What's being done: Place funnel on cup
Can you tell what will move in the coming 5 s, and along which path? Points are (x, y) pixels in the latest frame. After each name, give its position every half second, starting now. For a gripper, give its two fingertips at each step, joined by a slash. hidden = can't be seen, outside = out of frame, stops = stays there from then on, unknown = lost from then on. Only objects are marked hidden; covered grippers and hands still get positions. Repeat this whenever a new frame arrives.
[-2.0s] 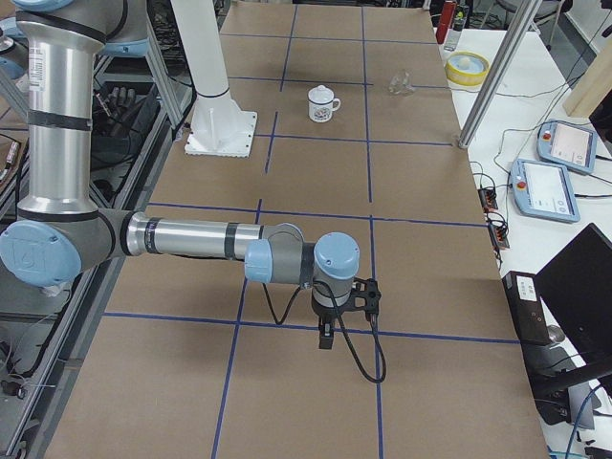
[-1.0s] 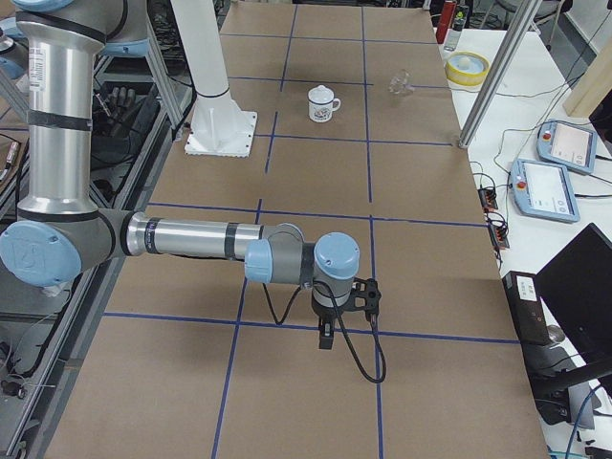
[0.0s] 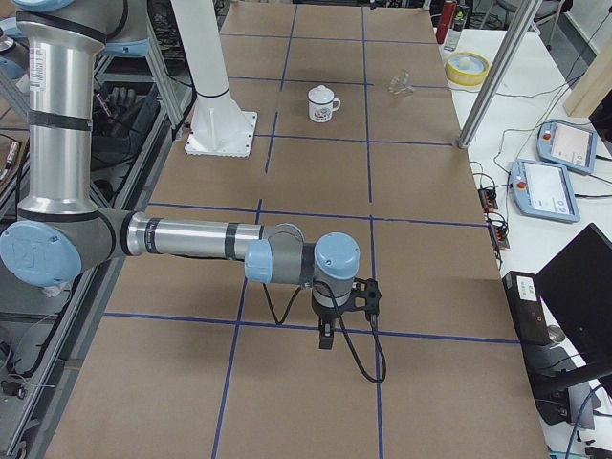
robot's left gripper: (370, 8)/(370, 14) (346, 49)/(350, 54) (326, 73)/(331, 82) (319, 81)/(324, 93) (319, 83)/(323, 95) (319, 84)/(324, 95) (320, 85)/(325, 96) (321, 87)/(324, 96) (320, 87)/(324, 96) (321, 90)/(323, 95) (322, 83)/(324, 87)

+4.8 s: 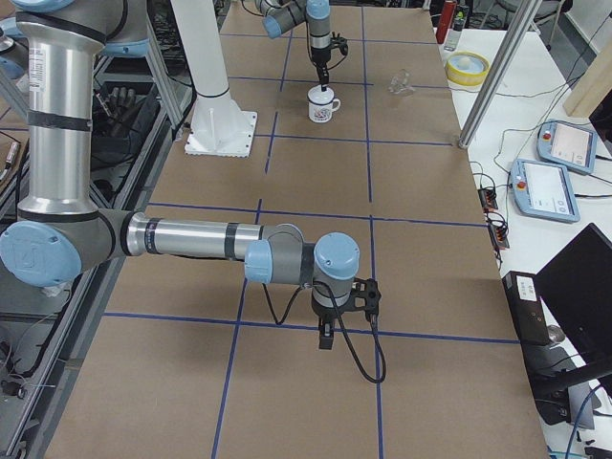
white cup lid with knob: (320, 93) (320, 77) (320, 62) (319, 68) (319, 81) (319, 91) stops
robot's left gripper: (321, 89)/(322, 94) (325, 64)/(326, 68) (318, 48)/(319, 52) (322, 76)/(323, 79) (321, 86)/(321, 90) (320, 88)/(320, 92) (320, 86)/(320, 92) (336, 74)/(343, 81) (356, 74)/(371, 71) (377, 83)/(393, 73) (388, 82)/(403, 70)

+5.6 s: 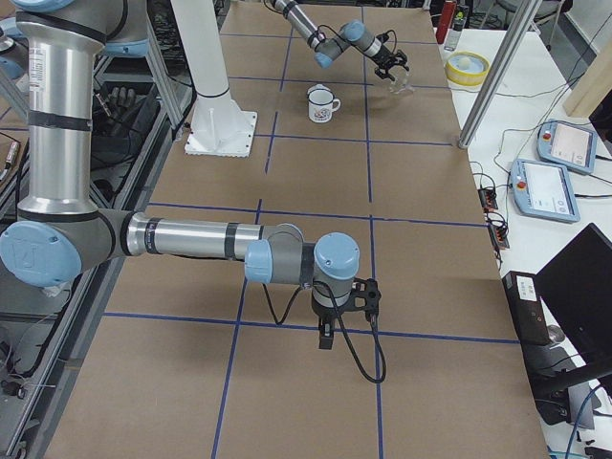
clear funnel: (400, 83) (401, 82) (404, 78) (410, 67) (388, 54) (362, 45) (334, 49) (328, 67) (323, 85) (320, 93) (321, 96)
robot's left gripper: (393, 83)/(405, 74) (401, 78)/(407, 74) (405, 74)/(406, 73) (413, 60)/(413, 59) (396, 47)/(397, 47) (372, 38)/(372, 38) (342, 52)/(343, 53) (327, 80)/(328, 80) (326, 95)/(326, 96) (328, 99)/(328, 100) (329, 100)/(329, 101)

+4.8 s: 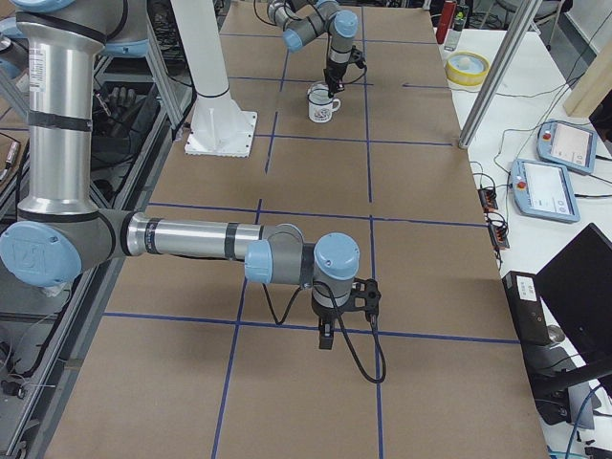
robot's left gripper: (328, 100)/(329, 100) (329, 101)/(330, 102) (326, 90)/(334, 102) (333, 57)/(338, 68) (348, 24)/(347, 33) (344, 5)/(340, 12) outside/(333, 0) outside outside stops

